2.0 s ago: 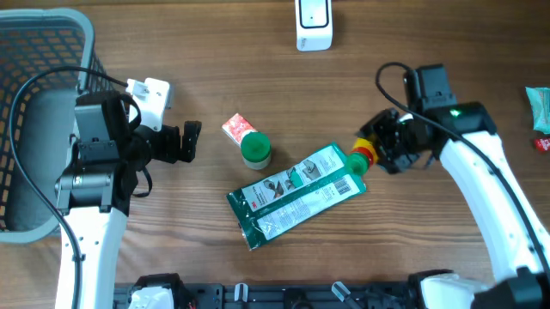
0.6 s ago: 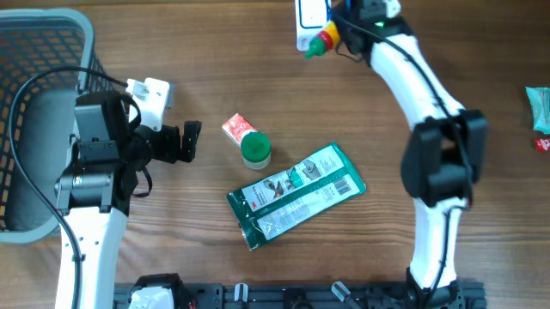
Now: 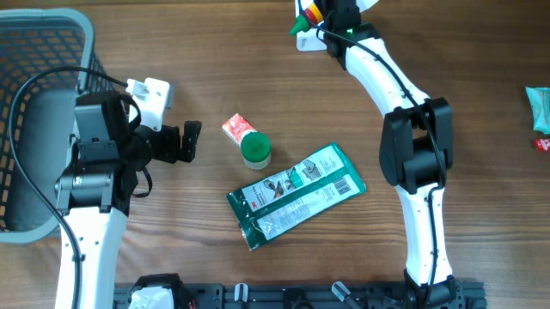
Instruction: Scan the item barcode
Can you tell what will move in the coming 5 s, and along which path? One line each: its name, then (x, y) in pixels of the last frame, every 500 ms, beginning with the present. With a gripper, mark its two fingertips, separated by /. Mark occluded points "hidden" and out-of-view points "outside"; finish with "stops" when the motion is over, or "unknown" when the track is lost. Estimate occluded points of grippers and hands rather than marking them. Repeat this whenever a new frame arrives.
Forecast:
yellow and red sauce bottle with green cap: (313, 15) (358, 35) (425, 65) (493, 95) (522, 115) (535, 126) stops
robot's right gripper: outside/(341, 3) outside/(344, 9) (416, 20)/(427, 41) (518, 85)/(522, 106) outside outside (513, 31)/(519, 86) (354, 82)/(375, 126) (257, 110)/(272, 150) (250, 126)/(265, 163) (247, 133)/(260, 167)

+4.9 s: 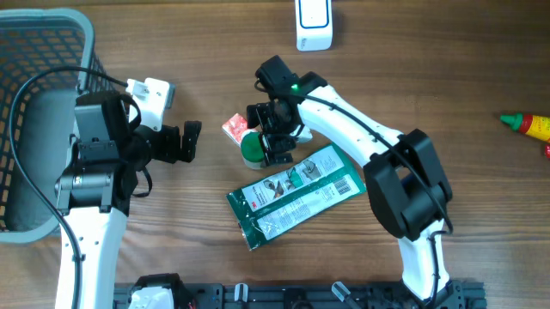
small white jar with green lid: (255, 150) (254, 150) (282, 142) (310, 133) (321, 127) (321, 127) (321, 127) (323, 124) (326, 122) (336, 127) (338, 125)
robot's right gripper: (249, 129)/(262, 165) (248, 139)/(258, 161) (267, 139)/(290, 151) (305, 136)/(340, 125) (310, 97)/(354, 107) (316, 100)/(330, 137) (315, 107)/(325, 143) (318, 120)/(327, 143) (318, 119)/(344, 123) (320, 120)/(359, 111) (337, 91)/(354, 130)

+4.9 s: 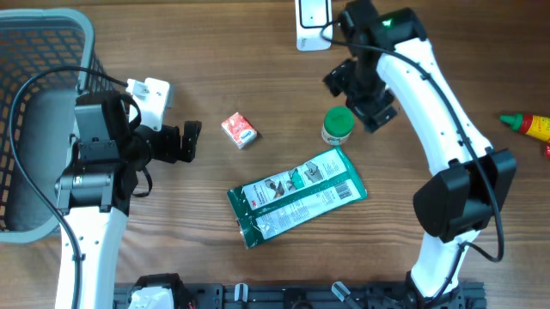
small white jar with green lid: (338, 125) (337, 125) (337, 126) (333, 118) (335, 118) (338, 121) (339, 123) (339, 123) (339, 123) (335, 128) (330, 135)
robot's right gripper: (338, 94)/(363, 128) (334, 105)/(338, 143) (332, 117)/(334, 144) (322, 112)/(341, 129) (322, 125)/(350, 127) (319, 124)/(359, 128) (323, 89)/(365, 90) (318, 114)/(356, 110) (320, 126)/(352, 122) (324, 128)/(347, 126) (313, 140)/(337, 143)

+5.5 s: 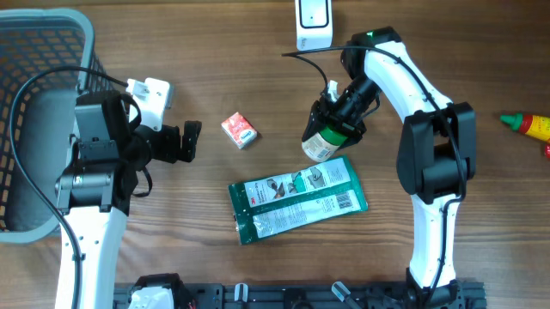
small white jar with green lid: (324, 142) (331, 163) (321, 209) (318, 205) (317, 204) (318, 193) (327, 157) (375, 103) (434, 95) (431, 91) (445, 98)
robot's right gripper: (305, 141)/(327, 151) (312, 161)/(334, 172) (301, 203)/(321, 218) (299, 200)/(318, 215) (298, 198)/(317, 213) (300, 195)/(320, 209) (310, 146)/(331, 158) (370, 84)/(392, 102) (430, 80)/(444, 105) (427, 79)/(440, 103) (450, 88)/(460, 113)

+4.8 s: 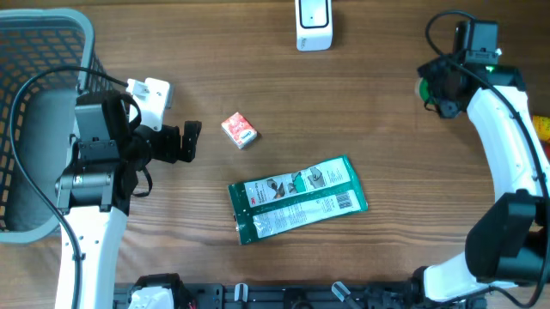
small white jar with green lid: (430, 88) (469, 113) (508, 137) (540, 157) (540, 157) (540, 157) (540, 159) (540, 161) (486, 129) (415, 104) (344, 81)
robot's right gripper: (430, 75)/(442, 100) (499, 116)/(504, 142) (532, 145)/(533, 171) outside (546, 57)/outside (548, 122)/outside outside (533, 154)/(545, 177) (480, 127)/(491, 149) (378, 75)/(396, 92) (329, 80)/(350, 93)

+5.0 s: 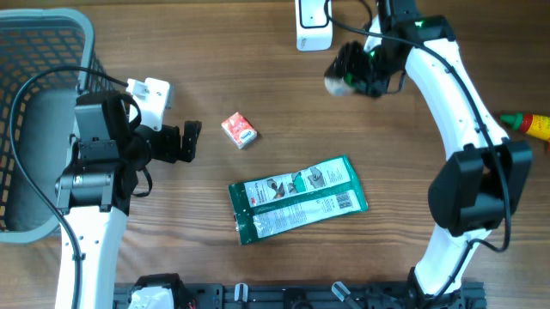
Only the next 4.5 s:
small white jar with green lid: (344, 81) (340, 109) hidden hidden hidden hidden hidden (525, 94) stops
robot's right gripper: (329, 80)/(350, 93) (323, 103)/(344, 120) (328, 18)/(351, 26) outside outside outside (505, 82)/(527, 97) (504, 85)/(537, 110) (547, 11)/outside (367, 73)/(391, 116)

